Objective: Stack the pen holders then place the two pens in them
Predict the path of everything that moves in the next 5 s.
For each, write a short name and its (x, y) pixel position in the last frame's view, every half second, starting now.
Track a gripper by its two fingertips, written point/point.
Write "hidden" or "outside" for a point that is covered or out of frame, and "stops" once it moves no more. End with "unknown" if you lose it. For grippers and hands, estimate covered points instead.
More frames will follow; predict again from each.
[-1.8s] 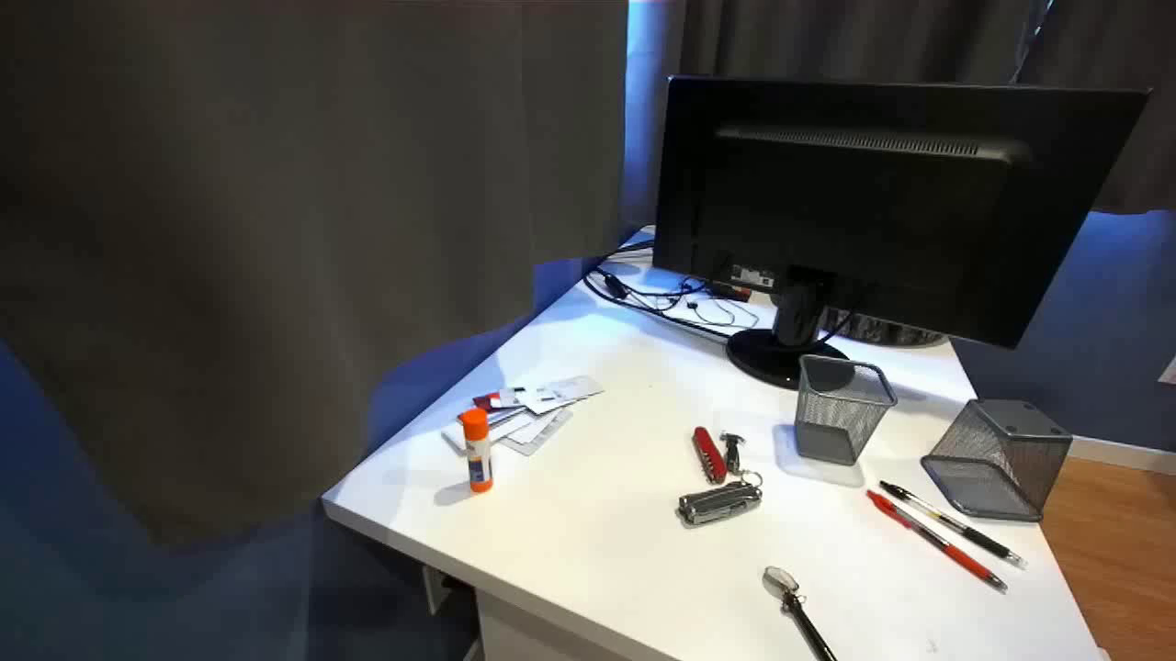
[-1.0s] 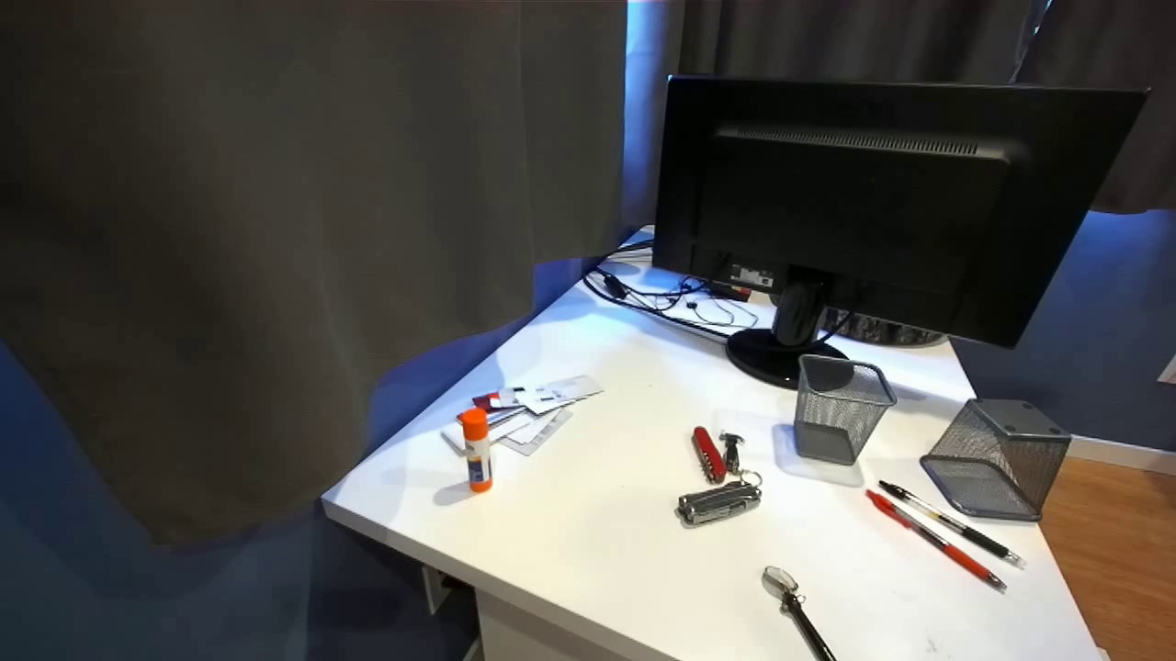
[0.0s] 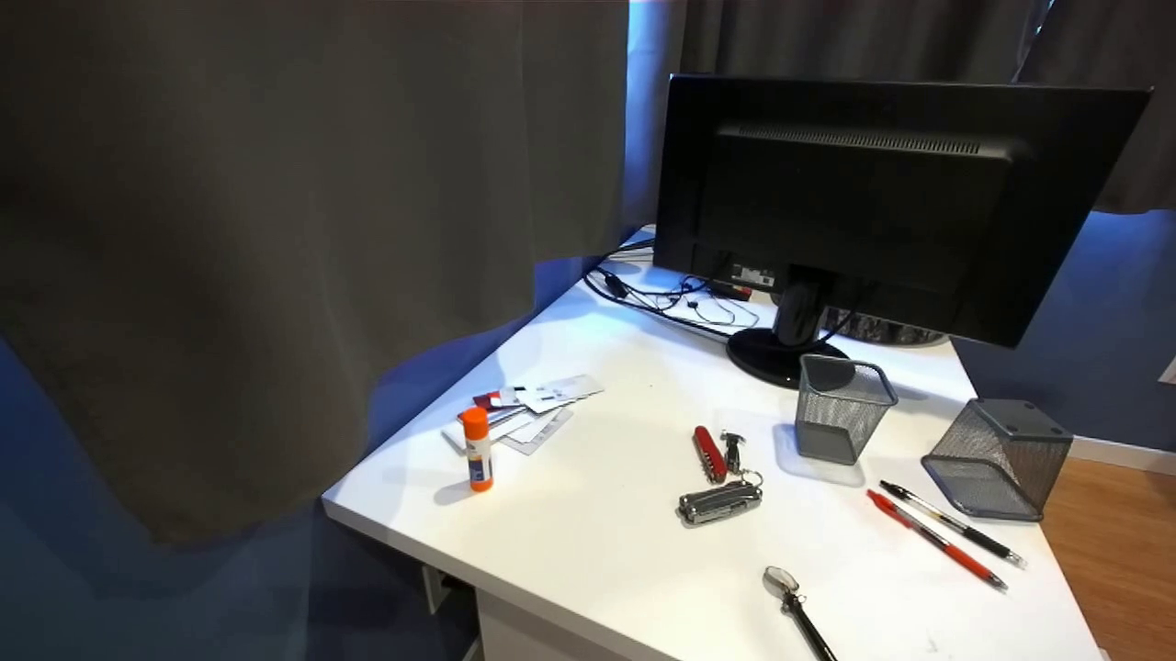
gripper: outside outside outside outside/(1125, 363) (1100, 375)/(1038, 368) (1054, 397)/(996, 393) (1052, 411)/(993, 408) (1039, 417)/(981, 414) (1036, 432)/(978, 428) (1030, 433)/(977, 427) (1033, 413)/(974, 402)

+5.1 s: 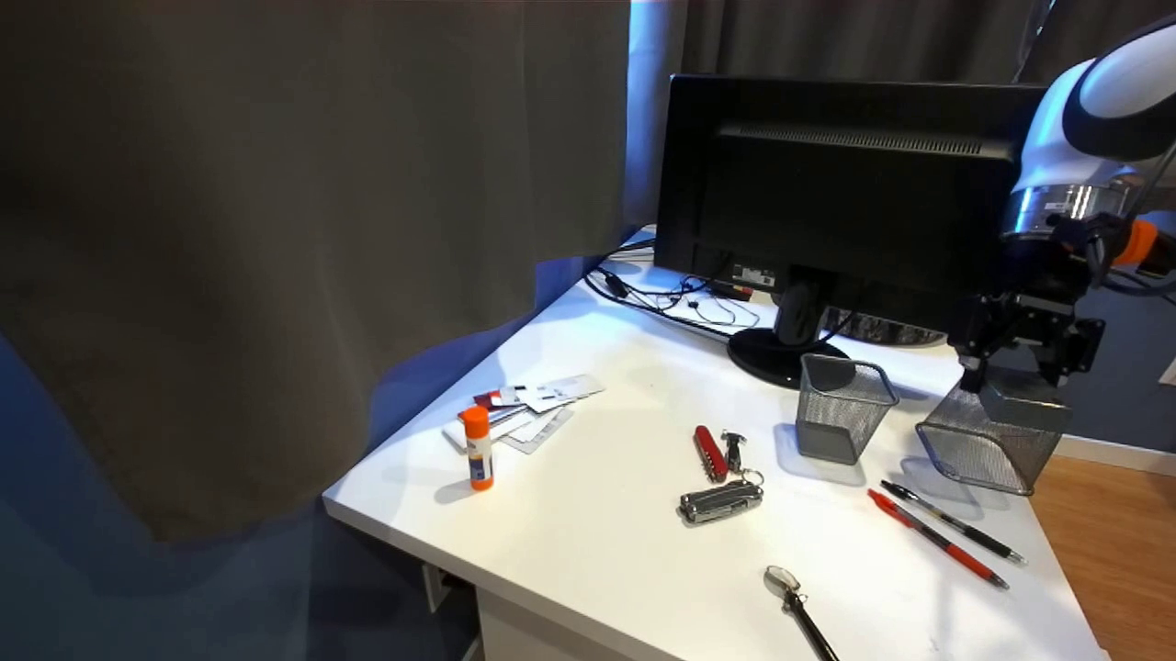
gray mesh pen holder: (994, 432) (986, 422) (986, 420) (977, 413) (963, 412) (953, 410) (954, 443) (955, 457) stops
gripper: (1037, 406)/(974, 395) (1031, 397)/(961, 385) (1029, 396)/(958, 389) (1028, 395)/(957, 389) (1007, 391)/(941, 386) (991, 395)/(929, 392) (1003, 427)/(927, 423) (1011, 431)/(933, 419) (1027, 401)/(945, 383) (1038, 399)/(950, 378) (1013, 398)/(928, 377)

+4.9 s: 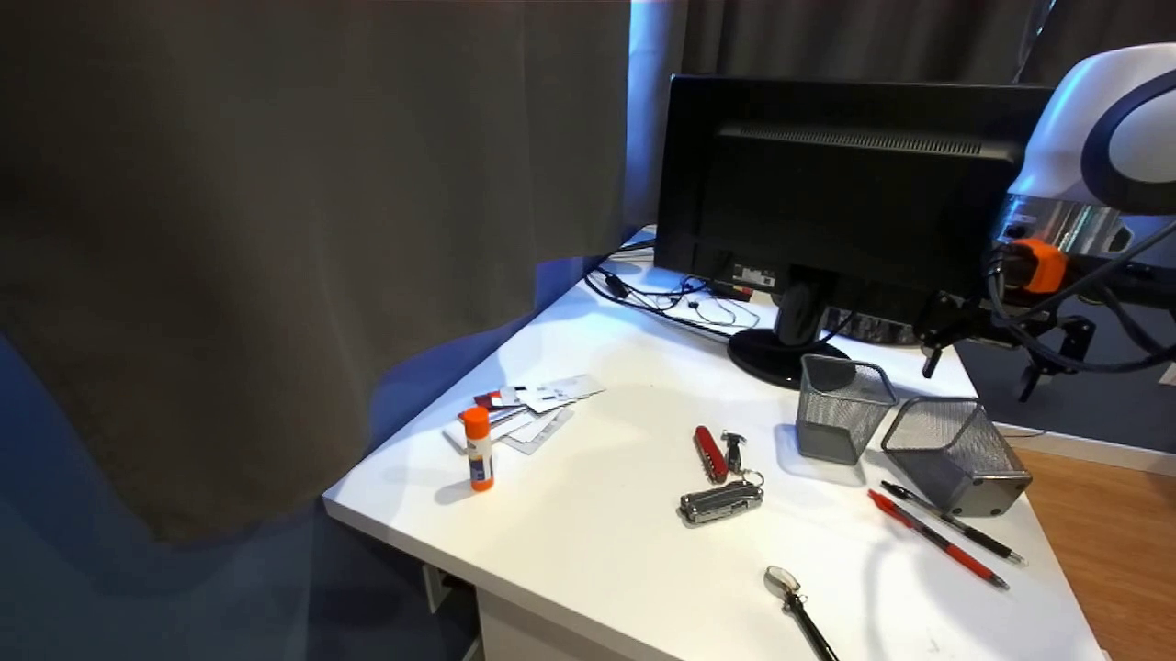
gray mesh pen holder: (955, 457) (955, 457) (962, 462) (970, 466) (969, 465) (968, 459) (964, 410) (978, 387) (968, 367) (940, 344) (900, 327)
gripper: (1015, 397)/(930, 377) (1014, 405)/(927, 388) (1009, 409)/(925, 394) (1012, 428)/(952, 420) (991, 427)/(980, 425) (994, 417)/(984, 416) (991, 366)/(982, 365) (1010, 342)/(1000, 340) (1003, 320)/(994, 318) (972, 294)/(965, 291) (932, 274)/(927, 272)

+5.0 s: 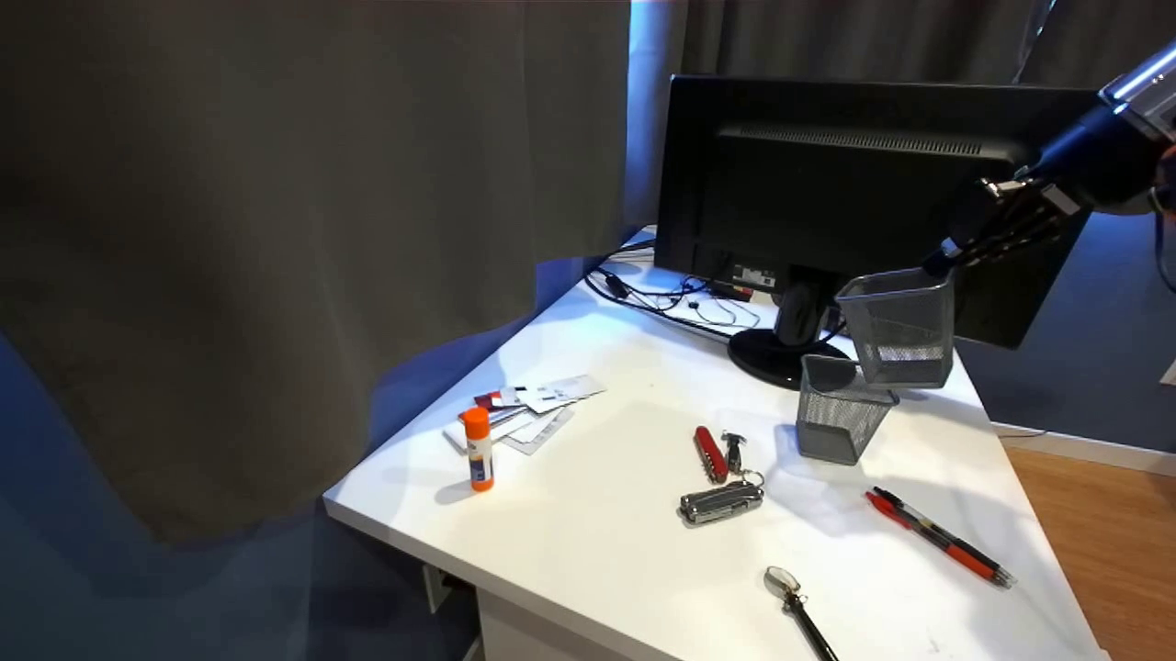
gray mesh pen holder: (900, 327) (900, 326) (898, 327) (892, 331) (883, 334) (873, 337) (863, 341) (852, 363) (845, 398) stops
gripper: (932, 274)/(927, 272) (924, 274)/(921, 272) (918, 274)/(917, 272) (906, 288)/(905, 286) (897, 283)/(896, 281) (892, 293)/(891, 292) (879, 295)/(879, 294) (874, 305)/(873, 303) (886, 309)/(881, 299) (938, 328)/(920, 313) (1002, 379)/(976, 380)

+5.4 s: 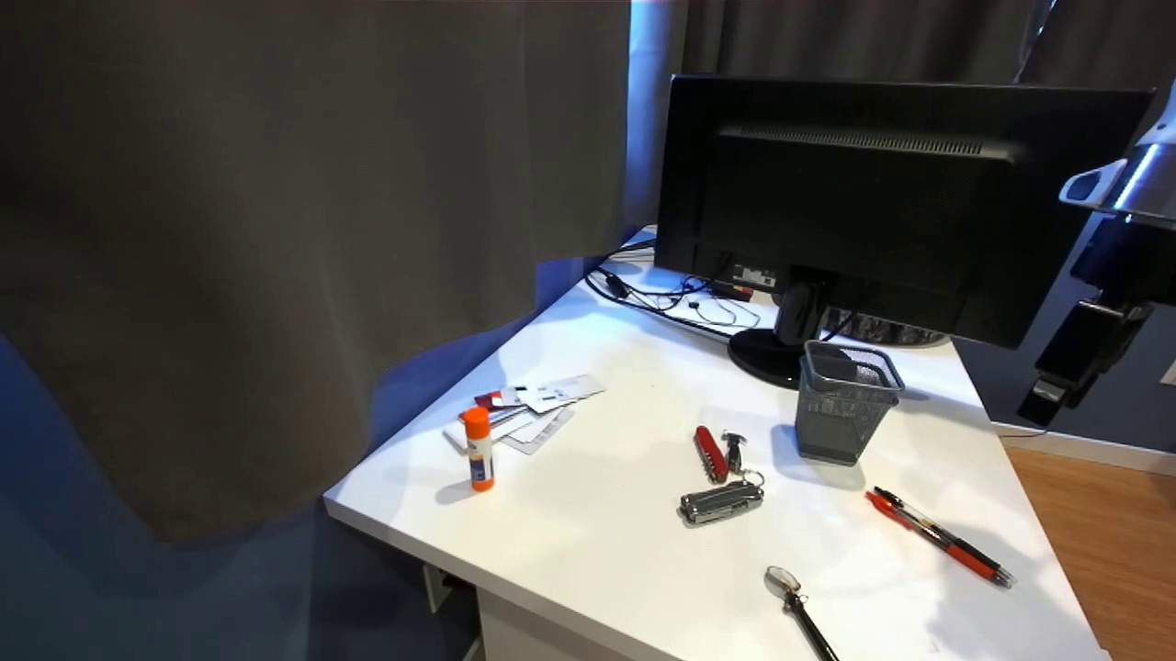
red pen: (937, 540) (937, 540) (937, 540) (937, 540) (937, 540) (935, 529) (949, 511) (966, 490) (964, 424) (951, 355) (909, 325)
black pen: (943, 533) (943, 533) (943, 533) (943, 533) (943, 533) (946, 527) (964, 509) (985, 487) (982, 422) (968, 352) (923, 322)
gripper: (1057, 404)/(1031, 421) (1047, 422)/(1033, 445) (1004, 481)/(1013, 523) (959, 490)/(962, 534) (924, 502)/(923, 542) (910, 509)/(909, 528) (908, 515)/(907, 521) (935, 485)/(936, 492) (978, 423)/(979, 430) (943, 344)/(945, 351) (874, 313)/(876, 319)

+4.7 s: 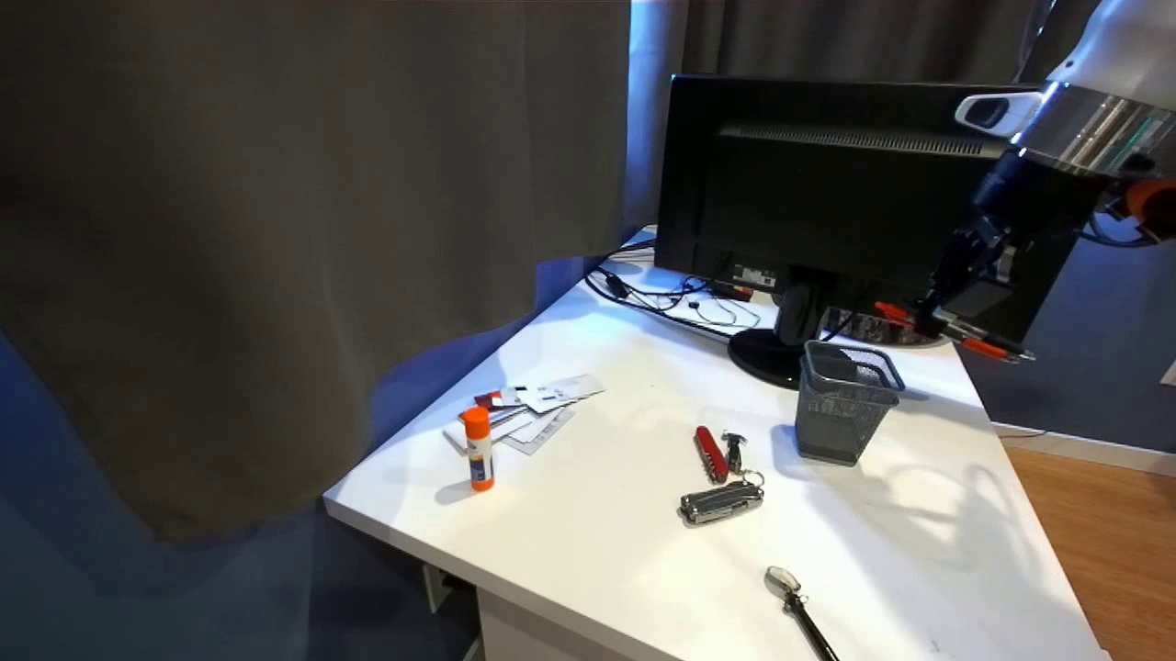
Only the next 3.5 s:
red pen: (946, 332) (890, 322) (845, 316) (835, 352) (833, 399) stops
black pen: (963, 329) (903, 319) (856, 315) (844, 350) (840, 398) stops
gripper: (920, 328)/(922, 334) (854, 310)/(856, 316) (824, 309)/(826, 315) (811, 327)/(814, 332) (813, 329)/(822, 344) (830, 304)/(844, 330) (883, 283)/(890, 308) (979, 274)/(973, 301)

